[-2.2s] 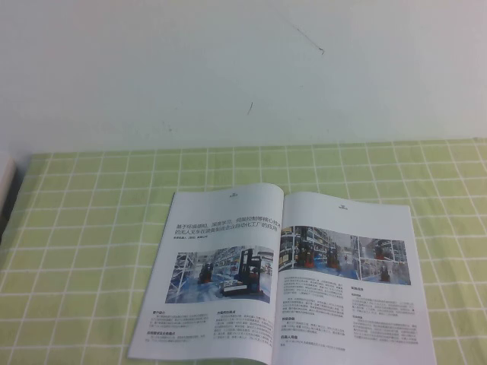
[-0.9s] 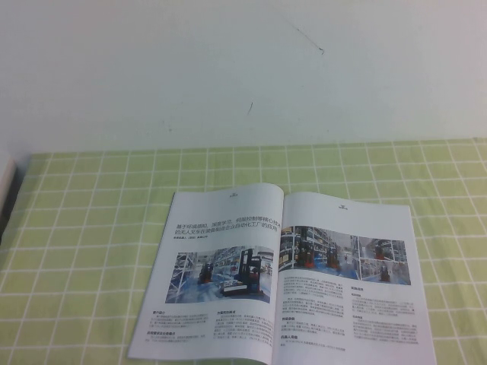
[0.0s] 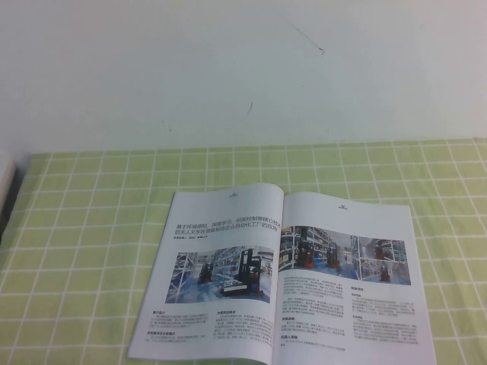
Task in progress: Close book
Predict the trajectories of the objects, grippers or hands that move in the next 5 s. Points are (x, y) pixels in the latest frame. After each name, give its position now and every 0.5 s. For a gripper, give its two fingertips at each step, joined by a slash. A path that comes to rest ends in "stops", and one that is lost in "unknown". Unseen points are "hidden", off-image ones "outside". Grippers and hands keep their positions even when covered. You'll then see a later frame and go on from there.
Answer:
magazine book: (281, 277) (281, 277) (281, 277) (281, 277) (281, 277) (281, 277) (281, 277) (279, 276) (296, 274) (313, 275) (332, 279)
left gripper: outside outside outside outside outside (74, 297)/(77, 310) (147, 240)/(147, 251) (155, 253)/(154, 264) (200, 260)/(200, 270) (249, 253)/(247, 263) (301, 237)/(296, 248)
right gripper: outside outside outside outside outside outside (415, 309)/(430, 338) (393, 311)/(403, 330) (393, 311)/(403, 330) (402, 303)/(412, 325) (416, 289)/(428, 317)

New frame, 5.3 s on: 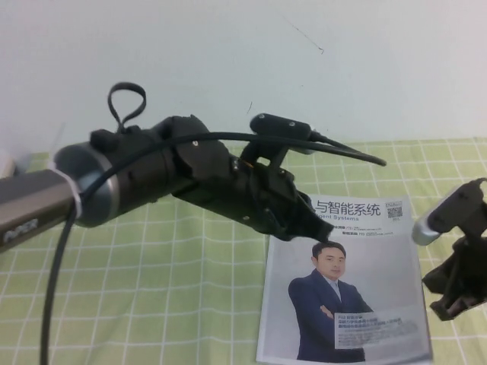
left gripper: (332, 227)/(325, 240) (196, 230)/(199, 277) (61, 234)/(73, 315) (32, 267)/(37, 362) (35, 282)/(37, 363) outside outside outside outside outside outside

